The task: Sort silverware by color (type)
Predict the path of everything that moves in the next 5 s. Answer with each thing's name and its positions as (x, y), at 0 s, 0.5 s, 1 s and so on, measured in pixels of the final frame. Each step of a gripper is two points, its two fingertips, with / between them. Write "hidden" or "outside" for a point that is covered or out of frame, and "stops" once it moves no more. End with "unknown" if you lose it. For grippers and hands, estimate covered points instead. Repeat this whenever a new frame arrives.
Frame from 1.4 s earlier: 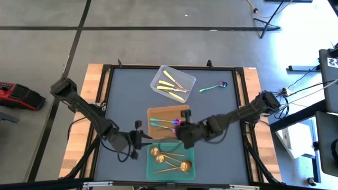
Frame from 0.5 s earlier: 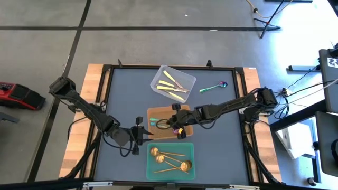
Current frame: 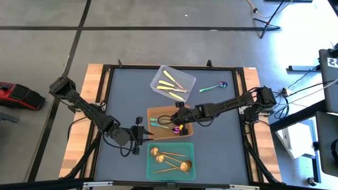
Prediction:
iridescent spoon with green handle: (214, 87) (214, 87) (214, 87) (214, 87) (214, 87) (214, 87) (214, 87) (214, 87) (214, 87) (212, 86) (207, 86)
robot's left gripper: (154, 135)/(154, 139) (154, 135)/(154, 139) (154, 135)/(154, 139) (154, 135)/(154, 139) (154, 135)/(154, 139) (154, 134)/(154, 138) (157, 124)/(156, 127) (153, 111)/(152, 114) stops
robot's right gripper: (171, 120)/(171, 120) (171, 119)/(171, 119) (171, 118)/(171, 117) (177, 117)/(177, 109) (199, 97)/(201, 91) (209, 82)/(212, 77) (208, 79)/(211, 74) (213, 85)/(216, 81) (211, 91)/(212, 86) (212, 88)/(212, 87) (208, 84)/(208, 84)

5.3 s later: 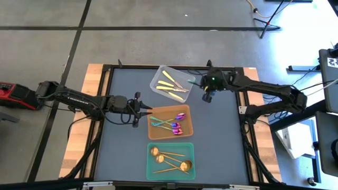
iridescent spoon with green handle: (201, 86) (184, 103) (172, 112) (170, 113) stops
robot's left gripper: (153, 110)/(152, 113) (153, 108)/(153, 111) (151, 110)/(151, 113) (142, 107)/(142, 110) (137, 107)/(137, 107) (136, 106)/(136, 106) (136, 107)/(136, 107) (136, 104)/(136, 104) stops
robot's right gripper: (201, 87)/(201, 87) (175, 106)/(175, 106) (173, 111)/(173, 109) (183, 108)/(183, 101) (197, 99)/(198, 99) (208, 101)/(208, 101) (213, 99)/(213, 99) stops

